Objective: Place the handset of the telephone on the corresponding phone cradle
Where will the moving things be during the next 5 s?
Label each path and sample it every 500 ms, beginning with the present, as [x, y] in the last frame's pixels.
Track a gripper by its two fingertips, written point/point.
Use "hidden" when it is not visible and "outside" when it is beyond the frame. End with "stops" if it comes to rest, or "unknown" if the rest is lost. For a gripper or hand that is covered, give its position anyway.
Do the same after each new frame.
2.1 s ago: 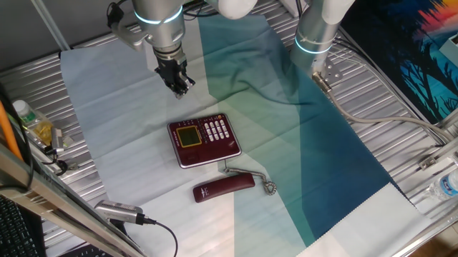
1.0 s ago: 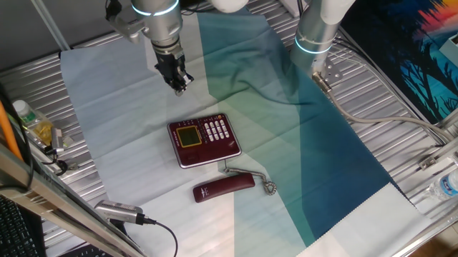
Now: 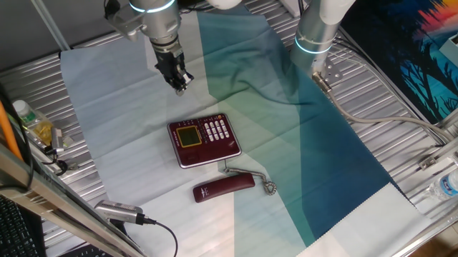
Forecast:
gripper: [179, 95]/[179, 95] [179, 95]/[179, 95] [179, 96]/[179, 96] [179, 96]/[179, 96] [179, 96]/[179, 96] [181, 96]/[181, 96] [187, 100]/[183, 97] [189, 100]/[185, 97] [190, 105]/[185, 102] [187, 117]/[183, 113] [183, 134]/[179, 130]

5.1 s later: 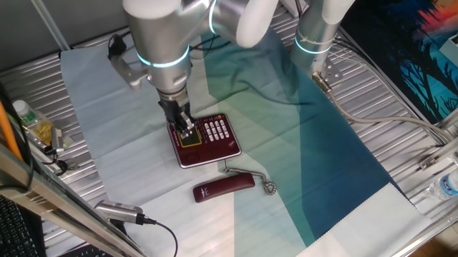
gripper: [183, 136]/[179, 132] [183, 137]/[179, 133] [184, 137]/[179, 133] [182, 135]/[182, 135] [181, 135]/[181, 135] [181, 135]/[181, 135] [181, 135]/[181, 135] [181, 135]/[181, 135] [183, 135]/[183, 135] [193, 144]/[190, 142] [210, 160]/[196, 152]

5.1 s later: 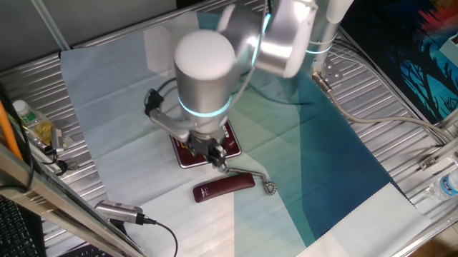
gripper: [213, 164]/[197, 154] [215, 172]/[204, 161] [216, 175]/[208, 165] [217, 178]/[211, 168] [220, 182]/[214, 172] [221, 184]/[215, 174] [223, 187]/[217, 177] stops

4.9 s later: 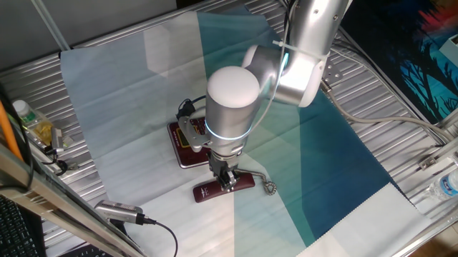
gripper: [224, 187]/[217, 177] [224, 188]/[217, 177] [223, 188]/[217, 178] [223, 186]/[218, 179] [223, 185]/[218, 179] [223, 185]/[218, 179] [223, 186]/[218, 179] [223, 185]/[219, 179] [236, 197]/[220, 179] [234, 198]/[222, 182] [232, 195]/[223, 180]

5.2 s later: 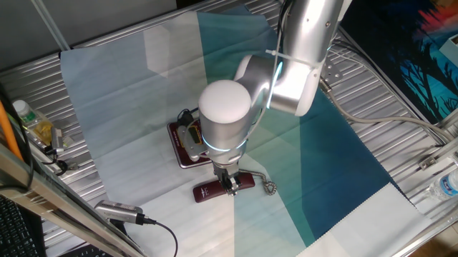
maroon telephone handset: [224, 186] [224, 186] [224, 186] [224, 186] [224, 187] [224, 187] [224, 186] [223, 186] [222, 183] [221, 180] [220, 177]
gripper: [230, 192]/[222, 178] [229, 190]/[223, 180] [230, 192]/[222, 178] [231, 194]/[221, 179] [231, 196]/[222, 181] [230, 194]/[223, 182] [230, 194]/[223, 182] [230, 192]/[222, 181] [229, 190]/[222, 178] [228, 185]/[219, 174] [227, 181]/[219, 170]

